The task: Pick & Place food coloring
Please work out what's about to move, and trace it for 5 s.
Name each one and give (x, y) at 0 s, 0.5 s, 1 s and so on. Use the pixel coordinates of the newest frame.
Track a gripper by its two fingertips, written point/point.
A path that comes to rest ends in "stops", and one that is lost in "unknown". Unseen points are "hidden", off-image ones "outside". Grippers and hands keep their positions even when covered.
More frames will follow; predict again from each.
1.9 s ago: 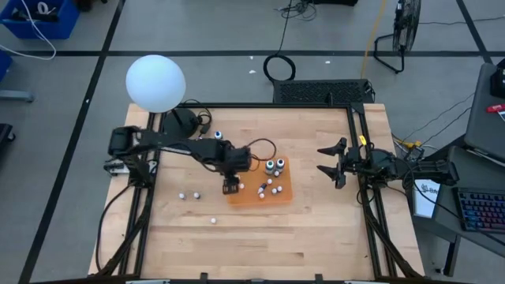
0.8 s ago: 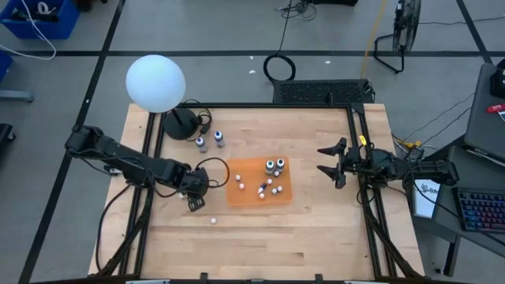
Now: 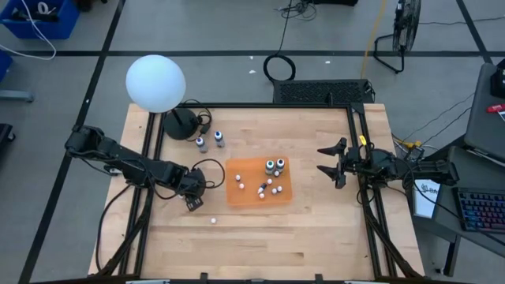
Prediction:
robot's left gripper: (193, 188)/(198, 196) (194, 188)/(198, 196) (196, 190)/(197, 193) (223, 180)/(223, 184) (236, 183)/(236, 187) (239, 193)/(238, 197) (238, 195)/(238, 203) (215, 181)/(217, 194) (183, 183)/(189, 194) (179, 187)/(186, 197) (177, 190)/(185, 199)

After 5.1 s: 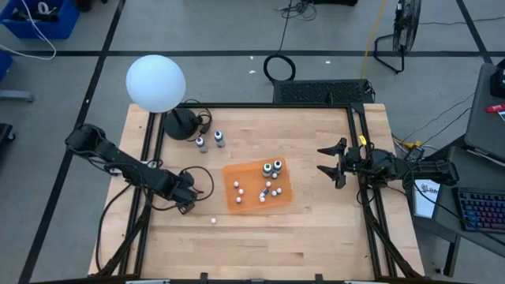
robot's left gripper: (179, 190)/(186, 199) (182, 194)/(186, 200) (191, 197)/(193, 200) (230, 177)/(230, 180) (241, 168)/(241, 171) (242, 170)/(243, 172) (242, 168)/(244, 176) (242, 173)/(243, 182) (222, 194)/(221, 204) (214, 217)/(211, 227) (216, 216)/(213, 225)

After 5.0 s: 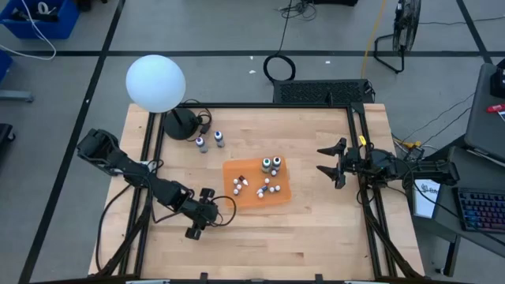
robot's left gripper: (216, 216)/(213, 225) (218, 215)/(216, 225) (217, 215)/(214, 224) (215, 216)/(213, 225) (213, 216)/(211, 225) (213, 217)/(212, 222) (213, 209)/(213, 213) (244, 179)/(243, 182) (247, 175)/(246, 178) (249, 180)/(248, 183) (247, 173)/(246, 183)

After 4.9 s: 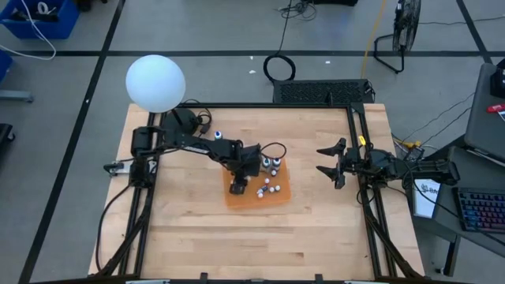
robot's left gripper: (248, 176)/(247, 185) (218, 144)/(219, 156) (194, 123)/(201, 131) (196, 127)/(203, 135) (192, 138)/(198, 146) (192, 143)/(198, 151) (195, 142)/(201, 151) (197, 142)/(202, 150) (198, 147)/(201, 153) (212, 153)/(215, 159) (228, 164)/(230, 172)

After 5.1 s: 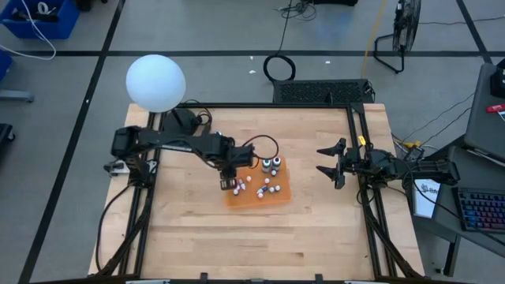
robot's left gripper: (229, 164)/(230, 171) (229, 165)/(230, 172) (232, 168)/(233, 175) (231, 163)/(235, 179) (227, 142)/(232, 161) (216, 124)/(226, 139) (213, 126)/(224, 138) (213, 130)/(224, 142) (216, 132)/(226, 144) (217, 135)/(222, 142) (224, 133)/(227, 139)

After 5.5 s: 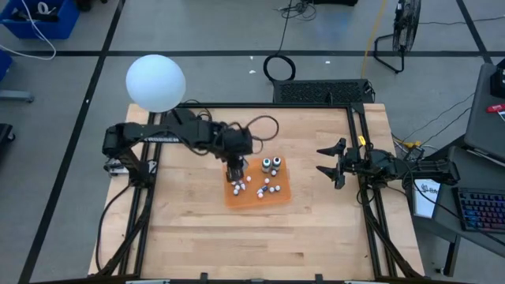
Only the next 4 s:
robot's left gripper: (241, 156)/(242, 163) (248, 164)/(249, 170) (247, 163)/(249, 171) (248, 154)/(252, 169) (223, 143)/(226, 161) (204, 164)/(205, 180) (202, 162)/(202, 179) (201, 156)/(201, 172) (201, 156)/(201, 172)

